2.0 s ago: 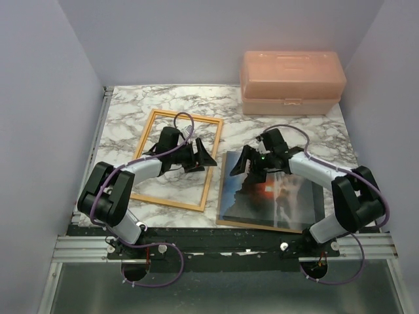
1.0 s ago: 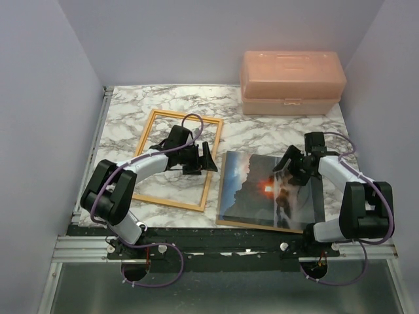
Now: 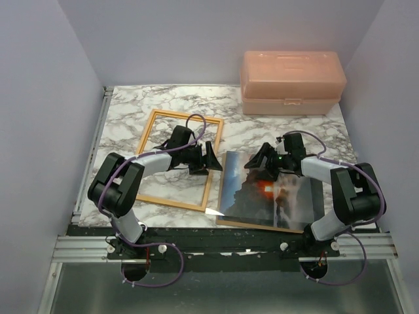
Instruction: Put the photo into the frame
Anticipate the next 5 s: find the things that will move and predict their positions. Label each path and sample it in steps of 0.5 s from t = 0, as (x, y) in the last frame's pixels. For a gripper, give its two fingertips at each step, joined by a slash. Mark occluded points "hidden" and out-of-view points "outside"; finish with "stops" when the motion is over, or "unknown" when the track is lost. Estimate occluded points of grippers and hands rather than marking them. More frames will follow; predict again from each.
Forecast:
clear plastic sheet: (259, 186) (259, 186) (259, 186) (259, 186) (259, 185) (259, 187) (250, 179) (221, 179) (204, 166) (171, 147) (179, 149)
robot's left gripper: (209, 172)/(222, 168) (209, 155)/(221, 150) (211, 154)/(222, 149) (214, 153)/(223, 148) (216, 155)/(223, 151) (221, 161)/(222, 161) (214, 154)/(215, 154) (186, 158)/(186, 158) (175, 148)/(176, 148) (151, 130)/(151, 130) (166, 142)/(167, 142)
robot's right gripper: (246, 167)/(256, 177) (245, 168)/(255, 177) (245, 168)/(255, 177) (245, 168)/(255, 177) (245, 168)/(255, 177) (244, 172)/(256, 181) (248, 165)/(260, 174) (249, 165)/(261, 174) (248, 164)/(260, 174) (247, 156)/(257, 167) (246, 153)/(253, 166)

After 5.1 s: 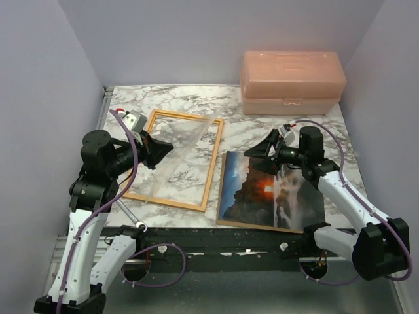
clear plastic sheet: (183, 150) (200, 156) (216, 164) (240, 175) (255, 184) (257, 186) (257, 186) (259, 186) (260, 184) (262, 182) (267, 164)
robot's left gripper: (172, 145)/(173, 145) (192, 156)/(192, 156) (205, 163)/(206, 163) (209, 167)/(212, 171) (206, 166)/(218, 181) (198, 176)/(214, 183) (193, 168)/(208, 172) (190, 165)/(204, 170) (187, 167)/(201, 171) (186, 171)/(201, 175) (189, 181)/(204, 180)
robot's right gripper: (246, 153)/(252, 165) (248, 144)/(249, 160) (244, 138)/(244, 156) (234, 141)/(236, 159) (228, 156)/(233, 173) (227, 168)/(235, 182) (218, 170)/(222, 178) (215, 170)/(215, 172) (215, 172)/(215, 172) (226, 161)/(227, 161) (254, 133)/(255, 133)

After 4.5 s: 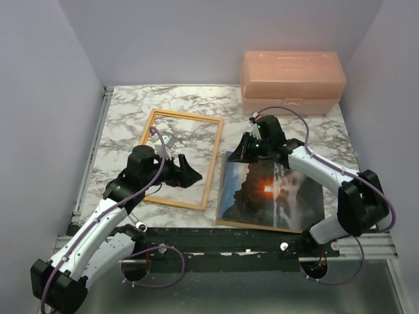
wooden picture frame: (177, 157) (177, 157) (177, 157) (178, 157) (189, 157) (204, 159) (204, 162) (204, 162) (198, 162) (189, 161) (187, 162)
clear plastic sheet: (262, 182) (267, 164) (272, 146) (279, 141) (280, 142) (281, 142) (282, 144) (281, 147) (279, 146) (276, 143) (291, 138)
robot's left gripper: (187, 172)/(201, 175) (190, 181)/(205, 180) (200, 180)/(214, 182) (206, 184)/(209, 185) (221, 179)/(224, 179) (238, 185)/(250, 183) (230, 176)/(247, 172) (189, 169)/(204, 163) (161, 178)/(182, 172) (178, 181)/(197, 179) (207, 190)/(221, 192)
robot's right gripper: (229, 159)/(230, 159) (258, 133)/(258, 133) (274, 138)/(275, 139) (284, 135)/(285, 135) (285, 139)/(286, 139) (286, 139)/(287, 139) (285, 142)/(286, 142) (281, 144)/(282, 144) (277, 146)/(277, 146) (279, 143)/(280, 143) (303, 131)/(303, 131)

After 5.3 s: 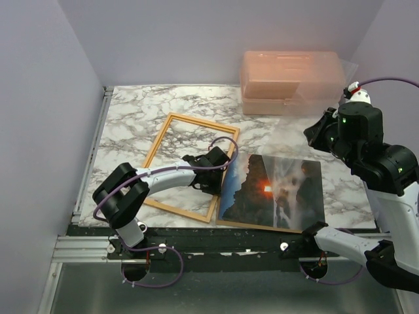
wooden picture frame: (188, 163) (207, 166) (214, 168) (214, 168) (214, 168) (219, 168) (223, 169) (228, 174) stops
clear plastic sheet: (304, 134) (305, 135) (304, 137) (289, 142) (280, 142) (273, 142) (269, 138) (265, 144) (255, 149) (249, 146) (248, 143)
robot's left gripper: (216, 194)/(219, 194) (238, 186)/(242, 186) (239, 186)/(255, 182) (188, 175)/(203, 167) (163, 189)/(179, 183) (174, 194)/(178, 194) (183, 200)/(187, 199) (185, 204)/(189, 204) (181, 203)/(198, 202) (176, 198)/(190, 193) (176, 195)/(187, 190)
robot's right gripper: (308, 130)/(309, 130) (309, 131)/(309, 131) (308, 134)/(308, 134) (291, 140)/(292, 140) (283, 139)/(283, 139) (274, 140)/(274, 140) (273, 134)/(273, 134) (269, 140)/(269, 140) (259, 148)/(260, 148) (245, 146)/(245, 146) (254, 136)/(255, 136)

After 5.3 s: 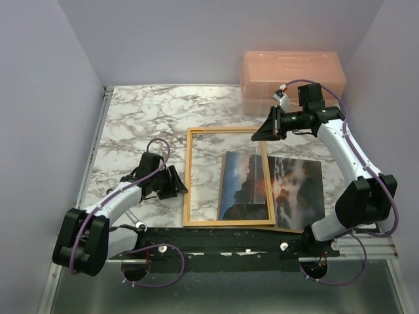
clear plastic sheet: (249, 142) (247, 147) (247, 154) (246, 157) (246, 159) (246, 159) (244, 158) (240, 155) (240, 154) (239, 152) (237, 147)
robot's left gripper: (177, 194)/(186, 189) (180, 188)/(188, 185) (182, 186)/(185, 185) (182, 185)/(184, 184) (176, 184)/(187, 183) (168, 181)/(183, 179) (170, 185)/(179, 184) (171, 185)/(180, 184) (175, 185)/(183, 184) stops
robot's right gripper: (253, 138)/(253, 138) (253, 142)/(253, 143) (253, 150)/(253, 150) (252, 155)/(252, 155) (253, 155)/(253, 155) (253, 155)/(253, 155) (250, 154)/(250, 154) (246, 150)/(247, 150) (246, 150)/(246, 150) (246, 147)/(246, 148) (244, 143)/(244, 143)

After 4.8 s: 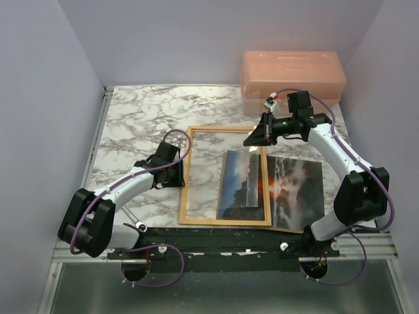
clear plastic sheet: (238, 148) (236, 147) (233, 147) (232, 151) (233, 155) (233, 158) (232, 159) (230, 154) (229, 152) (231, 154) (232, 156)
robot's right gripper: (245, 143)/(245, 143) (243, 142)/(243, 142) (239, 142)/(239, 143) (238, 147)/(238, 147) (239, 151)/(239, 151) (240, 156)/(240, 156) (240, 155)/(240, 155) (237, 149)/(237, 149) (237, 146)/(237, 147) (237, 149)/(238, 149) (239, 150)/(239, 150)

